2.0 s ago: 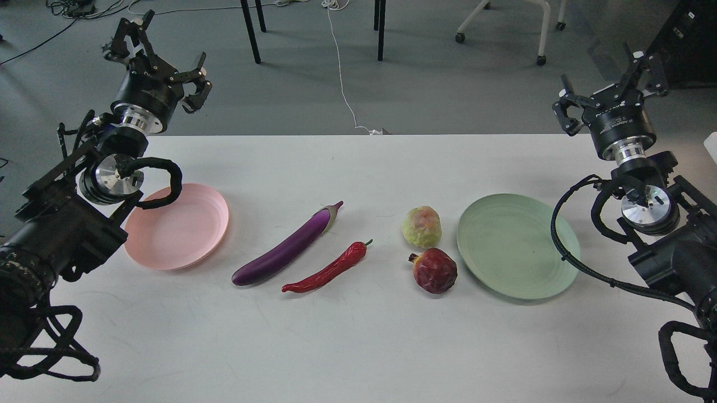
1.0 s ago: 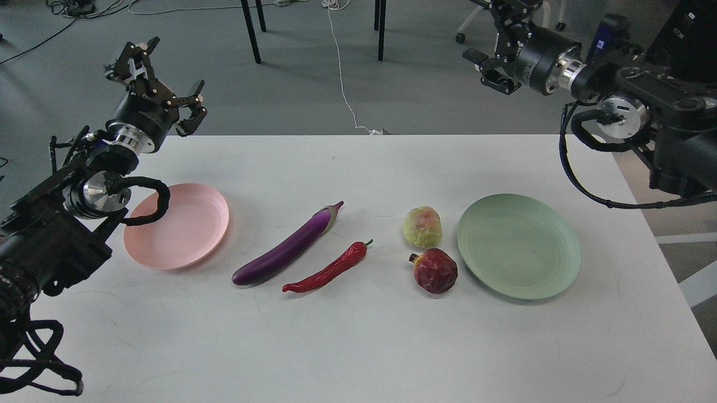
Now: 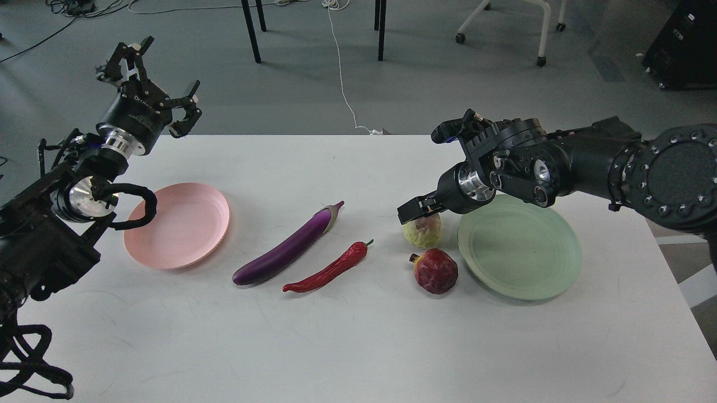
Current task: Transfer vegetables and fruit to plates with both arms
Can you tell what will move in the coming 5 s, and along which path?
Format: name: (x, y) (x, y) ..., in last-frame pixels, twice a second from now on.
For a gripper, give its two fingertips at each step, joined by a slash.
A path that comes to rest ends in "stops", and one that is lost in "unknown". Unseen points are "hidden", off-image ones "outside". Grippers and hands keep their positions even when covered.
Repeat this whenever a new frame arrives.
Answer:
yellow-green peach: (421, 227) (424, 223) (498, 202) (541, 224) (546, 241) stops
dark red pomegranate: (435, 271) (435, 271) (435, 271) (435, 271) (435, 271) (435, 271) (435, 271) (437, 274) (493, 226) (517, 256) (526, 264)
robot's right gripper: (403, 217)/(438, 207) (415, 228)/(432, 223) (485, 191)/(505, 189) (535, 228)/(559, 226) (531, 229)/(571, 226) (451, 221)/(488, 207) (412, 267)/(442, 248) (422, 276)/(437, 263) (471, 214)/(493, 200) (501, 250)/(536, 234) (480, 186)/(519, 180)

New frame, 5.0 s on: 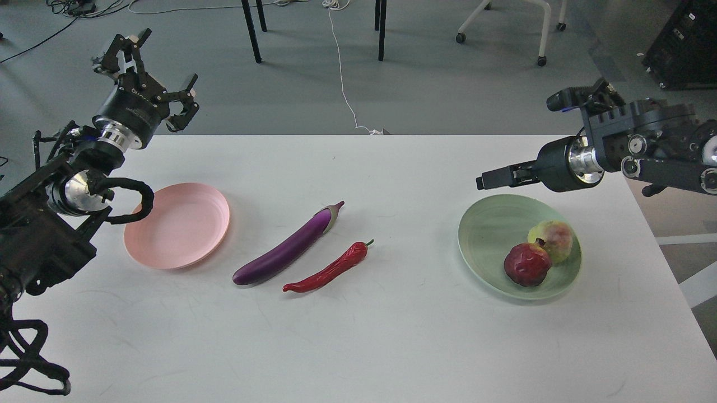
red chili pepper: (330, 270) (330, 270) (330, 270) (330, 270) (327, 265) (320, 258) (280, 222) (154, 223) (168, 236) stops
robot's left gripper: (153, 33)/(196, 75) (249, 33)/(259, 80) (346, 167)/(317, 158) (369, 264)/(352, 232) (354, 290)/(341, 263) (341, 277)/(339, 273) (295, 229)/(293, 226) (168, 218)/(160, 217) (193, 208)/(163, 204) (288, 200)/(264, 183) (311, 253)/(300, 240)
robot's right gripper: (478, 171)/(516, 168) (519, 41)/(525, 83) (641, 19)/(592, 65) (678, 76)/(624, 110) (663, 88)/(610, 120) (655, 89)/(603, 120) (662, 89)/(609, 119) (662, 91)/(609, 121) (659, 90)/(607, 120) stops

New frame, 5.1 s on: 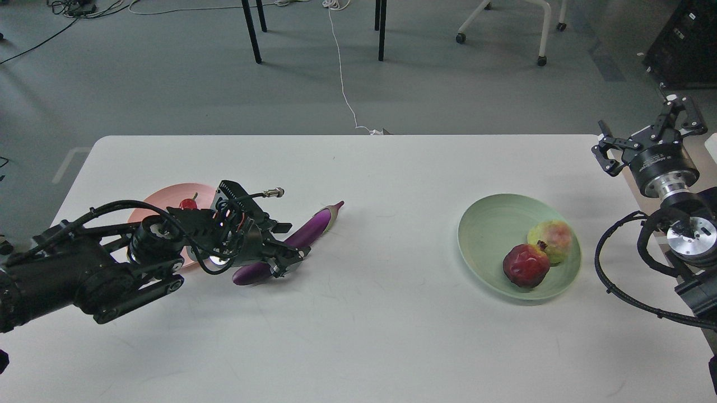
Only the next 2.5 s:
red chili pepper: (169, 236) (169, 236) (169, 236) (175, 236) (184, 236) (187, 235)
purple eggplant: (288, 247) (209, 206) (151, 214) (150, 227) (159, 231) (158, 231)
robot's left gripper: (304, 249)/(297, 241) (234, 203)/(230, 199) (152, 218)/(146, 216) (169, 222)/(137, 214) (173, 115)/(145, 135) (148, 17)/(176, 67)
robot's right gripper: (655, 89)/(603, 119) (654, 88)/(602, 118) (639, 92)/(588, 121) (639, 91)/(589, 121) (640, 78)/(587, 108) (638, 38)/(583, 72)

